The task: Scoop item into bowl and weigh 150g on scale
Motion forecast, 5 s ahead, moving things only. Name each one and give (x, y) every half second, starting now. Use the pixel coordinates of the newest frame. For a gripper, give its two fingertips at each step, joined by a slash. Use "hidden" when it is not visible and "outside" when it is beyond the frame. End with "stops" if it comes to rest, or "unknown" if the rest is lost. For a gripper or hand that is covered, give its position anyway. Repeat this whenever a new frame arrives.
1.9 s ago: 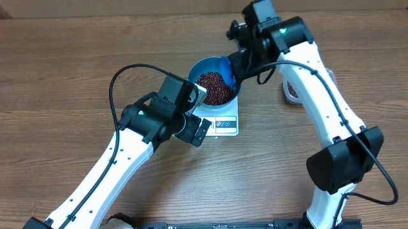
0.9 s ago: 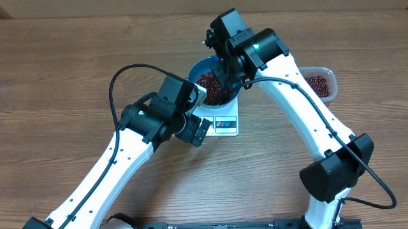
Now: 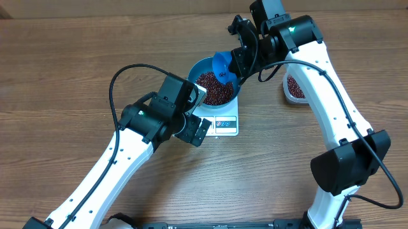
blue plastic scoop: (228, 66) (226, 67) (233, 67) (236, 68) (232, 68) (228, 68) (227, 68) (227, 67) (227, 68) (228, 70) (231, 68)
robot's right gripper: (232, 69)/(232, 69) (231, 69)/(231, 69) (238, 70)/(238, 70) (241, 72)/(241, 72) (237, 74)/(237, 74) (232, 75)/(232, 75) (234, 74)/(234, 74) (233, 73)/(233, 73) (229, 75)/(229, 75) stops

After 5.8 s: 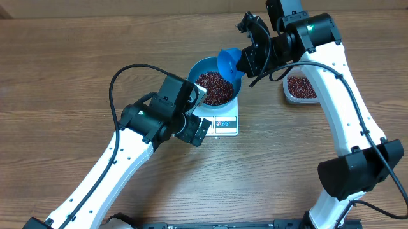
blue plastic scoop: (235, 64) (236, 63) (235, 63) (230, 67) (228, 70) (225, 73) (223, 74) (223, 74) (227, 73) (228, 69) (230, 65)
robot's right gripper: (240, 67)/(240, 67) (242, 66)/(242, 66) (239, 68)/(239, 68) (234, 71)/(234, 71) (230, 72)/(230, 72) (229, 76)/(229, 76) (228, 78)/(228, 78) (224, 79)/(224, 79) (232, 73)/(232, 73) (232, 72)/(232, 72) (234, 68)/(234, 68)

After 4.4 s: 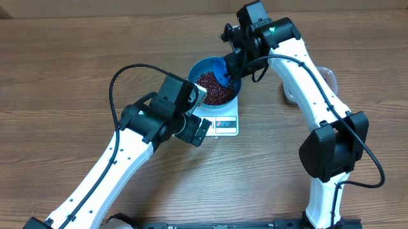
blue plastic scoop: (227, 71) (230, 64) (230, 66) (238, 60) (280, 60) (322, 60) (333, 65) (329, 63) (335, 70) (307, 109) (302, 122)
robot's right gripper: (232, 72)/(232, 72) (234, 68)/(234, 68) (234, 68)/(234, 68) (236, 65)/(236, 65) (252, 62)/(252, 62) (322, 61)/(322, 61) (332, 67)/(332, 67) (325, 65)/(325, 65) (342, 65)/(342, 65) (312, 112)/(312, 112) (306, 122)/(307, 122)

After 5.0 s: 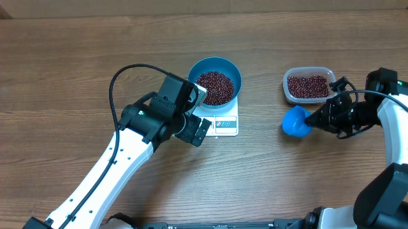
blue plastic scoop: (302, 122) (296, 125) (302, 127) (306, 129) stops
robot's right gripper: (306, 122)/(307, 122) (304, 124)/(307, 126) (310, 123)/(332, 136) (323, 108)/(352, 127) (305, 105)/(343, 113) (304, 119)/(341, 127) (309, 105)/(349, 103) (304, 111)/(344, 106) (290, 127)/(324, 121) (287, 130)/(320, 125) (288, 130)/(321, 125)

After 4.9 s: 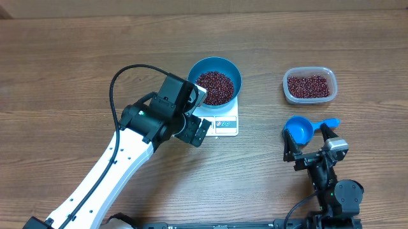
robot's left gripper: (175, 114)/(204, 129) (175, 114)/(204, 129) (174, 113)/(203, 129) (137, 89)/(173, 98) (107, 88)/(148, 95) (106, 113)/(146, 118) (106, 123)/(145, 127) (111, 128)/(148, 132) (117, 132)/(152, 136) stops

